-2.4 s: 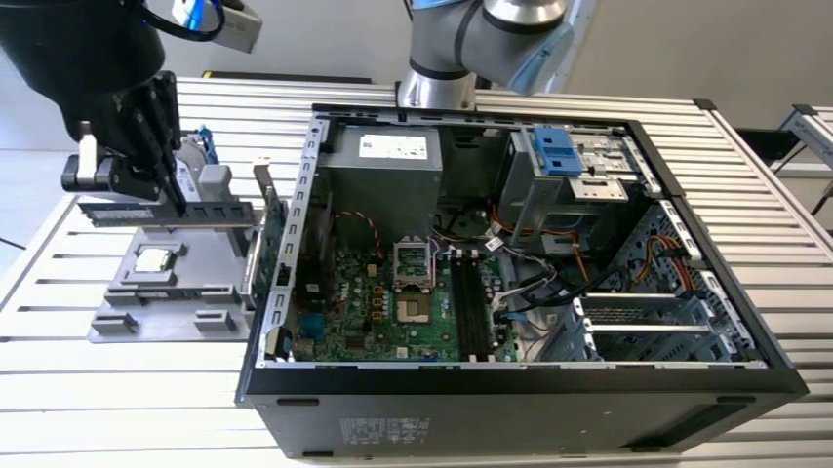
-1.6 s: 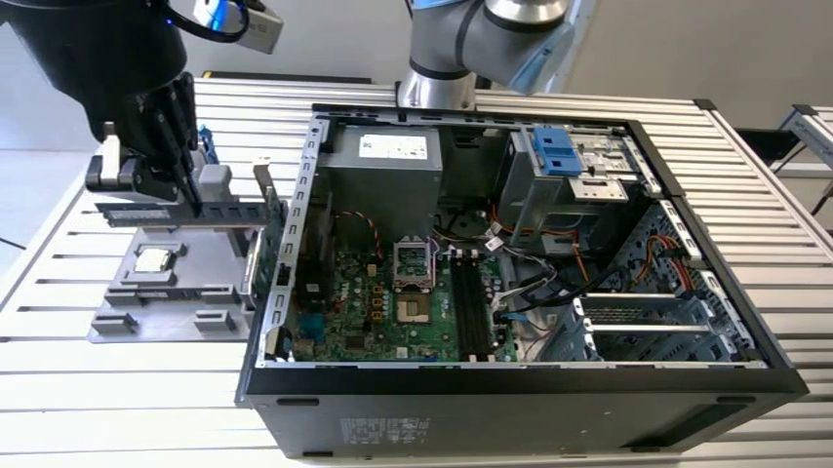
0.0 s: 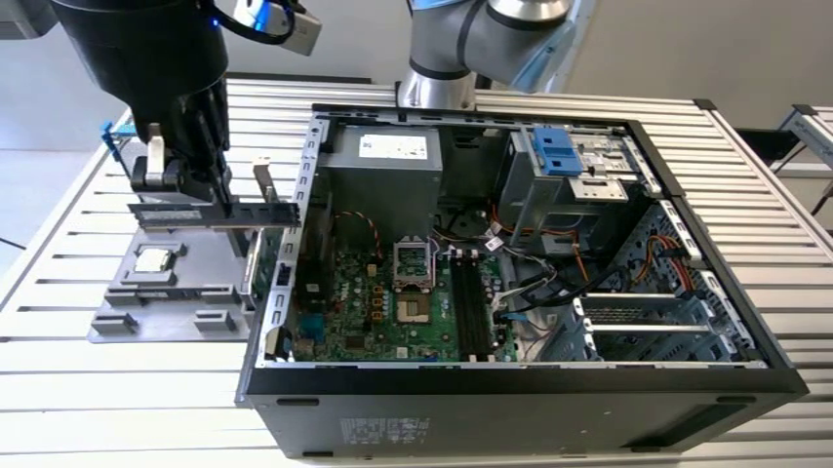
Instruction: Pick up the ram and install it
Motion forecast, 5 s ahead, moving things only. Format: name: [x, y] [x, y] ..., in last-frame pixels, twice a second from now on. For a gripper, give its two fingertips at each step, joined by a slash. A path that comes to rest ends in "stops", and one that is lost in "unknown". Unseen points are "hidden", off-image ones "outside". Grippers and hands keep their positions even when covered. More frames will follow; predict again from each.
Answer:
RAM stick: [216, 214] [223, 214] [230, 215] [238, 216] [245, 216] [253, 216] [263, 216] [278, 216] [290, 217] [302, 217] [314, 217]
gripper: [218, 212]/[218, 212] [227, 213]/[227, 213] [235, 213]/[235, 213] [244, 213]/[244, 213] [252, 213]/[252, 213] [261, 213]/[261, 213] [270, 213]/[270, 213] [282, 214]/[282, 214] [293, 214]/[293, 214] [305, 214]/[305, 214] [317, 214]/[317, 214]

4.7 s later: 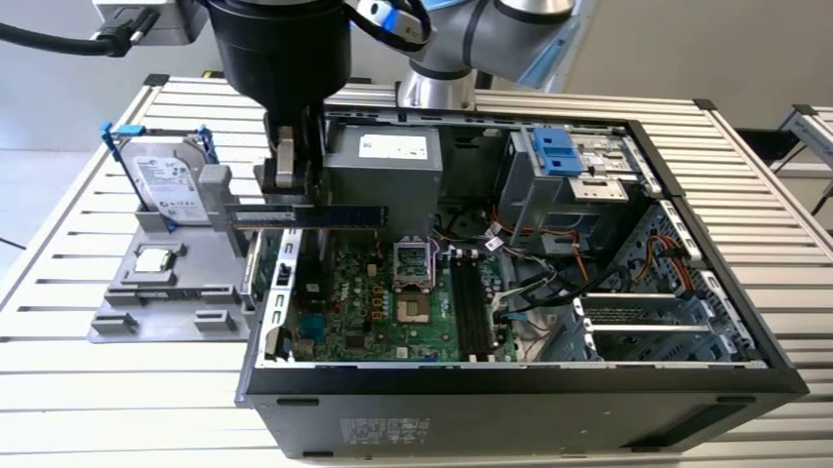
RAM stick: [307, 217] [319, 217] [331, 217] [344, 217] [355, 217] [366, 217] [379, 217] [391, 217] [402, 217] [414, 217] [424, 217]
gripper: [310, 214]/[310, 214] [322, 214]/[322, 214] [334, 215]/[334, 215] [346, 215]/[346, 215] [358, 215]/[358, 215] [370, 215]/[370, 215] [382, 215]/[382, 215] [394, 216]/[394, 216] [405, 216]/[405, 216] [416, 216]/[416, 216] [427, 216]/[427, 216]

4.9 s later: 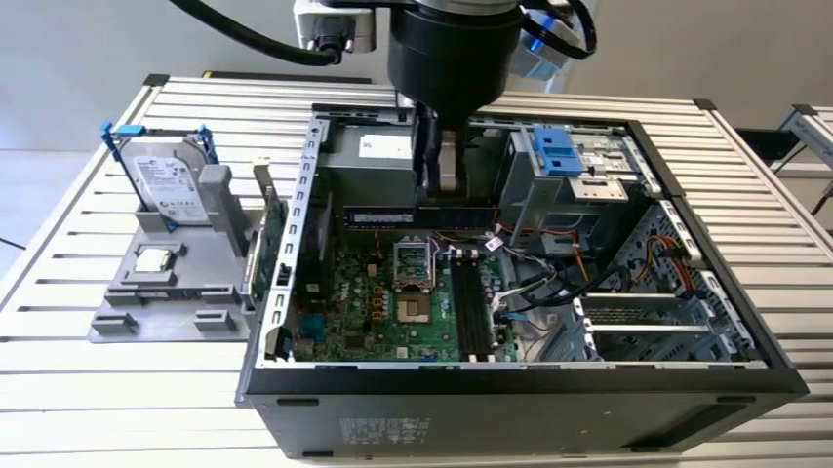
RAM stick: [422, 217] [435, 218] [449, 218] [461, 218] [473, 218] [488, 218] [503, 218] [515, 218] [525, 219] [535, 220] [542, 220]
gripper: [425, 216]/[425, 216] [437, 216]/[437, 216] [452, 217]/[452, 217] [463, 217]/[463, 217] [474, 217]/[474, 217] [490, 217]/[490, 217] [504, 218]/[504, 218] [517, 218]/[517, 218] [527, 218]/[527, 218] [537, 218]/[537, 218] [544, 218]/[544, 218]

